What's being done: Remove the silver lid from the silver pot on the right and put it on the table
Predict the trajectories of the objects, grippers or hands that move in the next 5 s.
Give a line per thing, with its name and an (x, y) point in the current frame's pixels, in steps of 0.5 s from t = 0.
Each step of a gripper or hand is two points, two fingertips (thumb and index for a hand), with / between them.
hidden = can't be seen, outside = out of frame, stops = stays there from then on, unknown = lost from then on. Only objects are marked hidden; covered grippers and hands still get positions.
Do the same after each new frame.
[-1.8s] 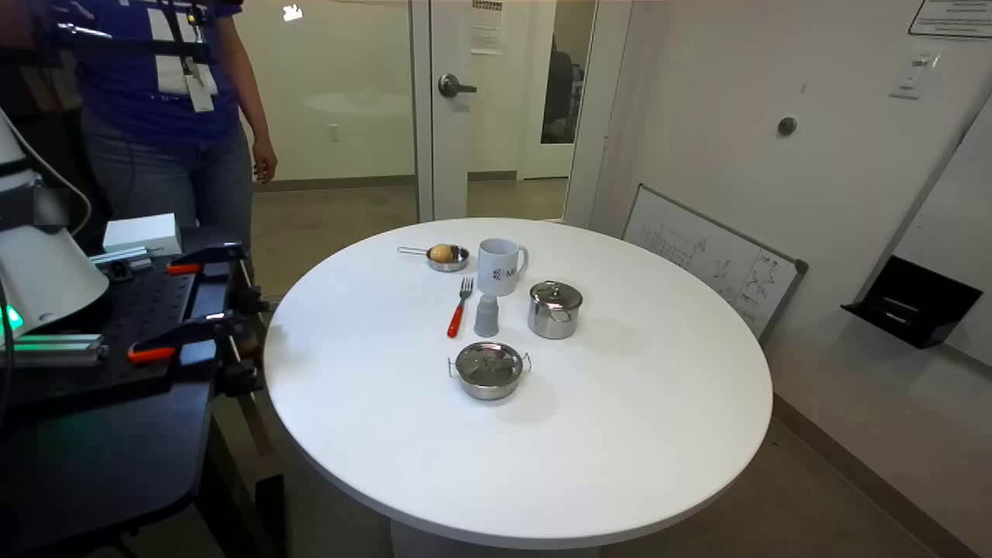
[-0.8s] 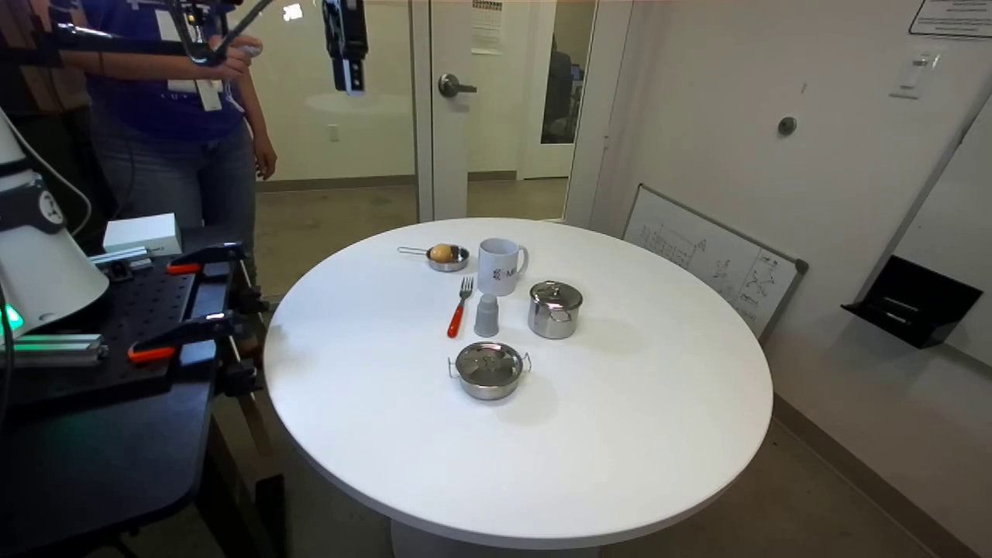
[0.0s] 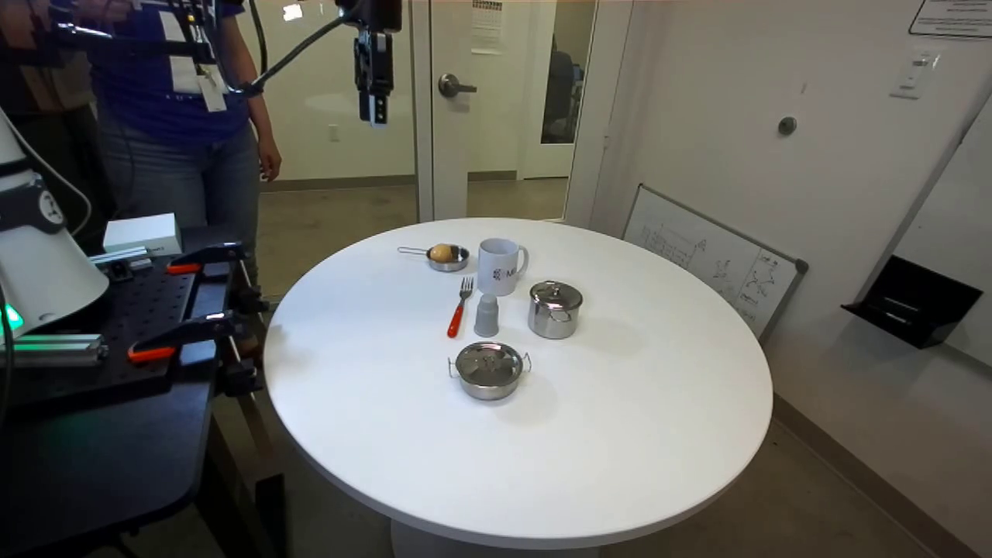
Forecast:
hand on the left: outside outside (223, 28)/(242, 33) (202, 20)/(220, 25) (180, 11)/(198, 17) (163, 5)/(180, 11) (163, 5)/(181, 13) (164, 6)/(182, 15) (157, 7)/(175, 16) (140, 7)/(155, 16) (132, 8)/(147, 16)
gripper: (383, 129)/(372, 123) (433, 181)/(426, 161) (490, 224)/(479, 204) (493, 229)/(482, 208) (495, 249)/(486, 226) (517, 263)/(506, 239) (547, 270)/(533, 247) (567, 285)/(553, 264) (574, 298)/(564, 277) stops

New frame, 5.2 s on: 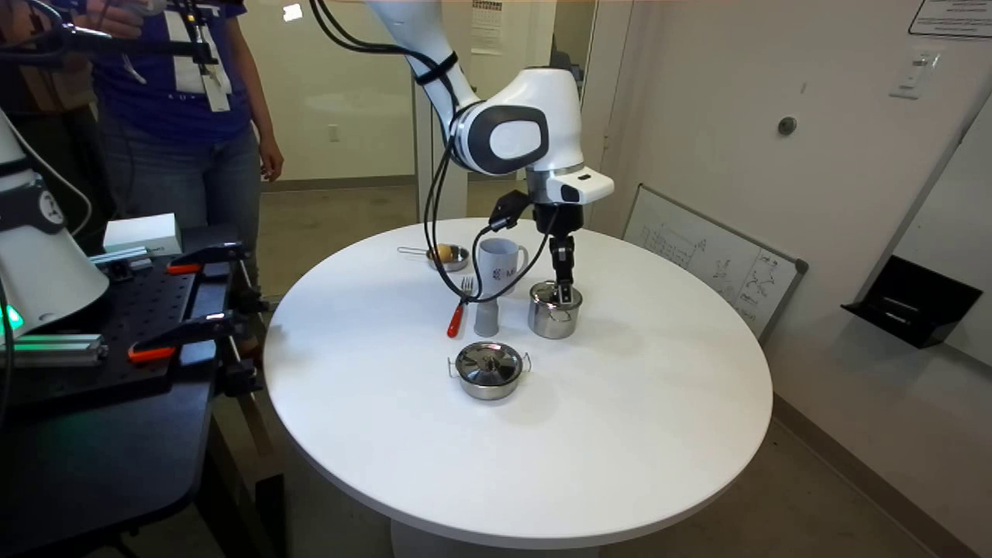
silver pot lid: (556, 295) (556, 295) (557, 295) (558, 296) (558, 277) (548, 259) (497, 258) (448, 262) (438, 260) (420, 253) (413, 256)
hand on the left: (132, 8)/(147, 16) (133, 8)/(149, 16) (132, 7)/(147, 15) (131, 6)/(146, 14) outside outside outside outside (133, 5)/(152, 14) (143, 12)/(162, 20) (162, 41)/(181, 50)
gripper: (568, 302)/(565, 280) (561, 302)/(560, 281) (561, 299)/(561, 287) (561, 294)/(561, 290) (565, 284)/(565, 279) (556, 251)/(556, 247) (502, 255)/(504, 251) (447, 260)/(448, 255) (440, 257)/(438, 252) (427, 249)/(424, 244) (422, 251)/(419, 247)

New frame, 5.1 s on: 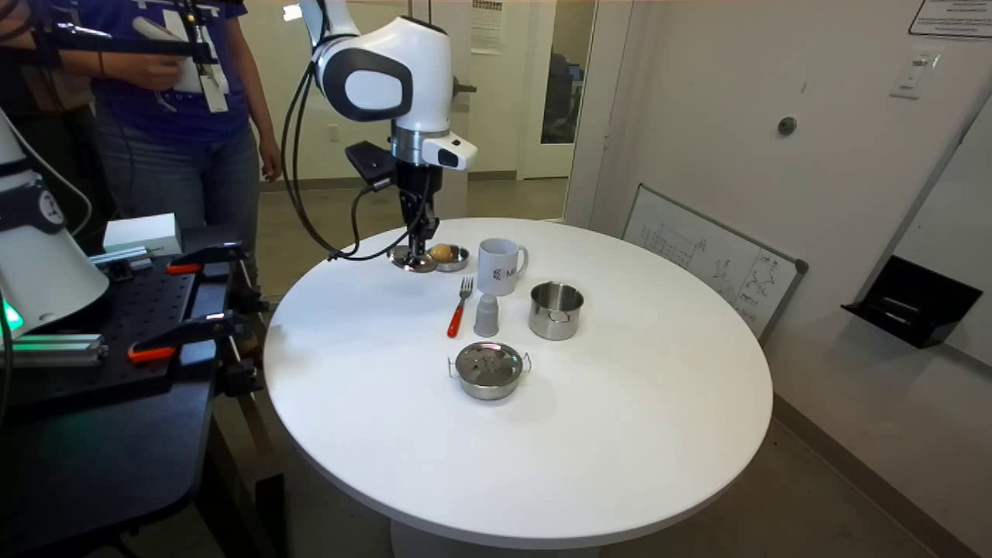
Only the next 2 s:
silver pot lid: (414, 259) (414, 278) (424, 294) (426, 301) (426, 302)
hand on the left: (167, 51)/(186, 60) (186, 61)/(208, 69) (185, 66)/(206, 75) (171, 49)/(192, 57) (149, 16)/(169, 23)
gripper: (420, 256)/(417, 251) (420, 274)/(417, 269) (431, 290)/(428, 286) (433, 298)/(427, 289) (446, 296)/(431, 277)

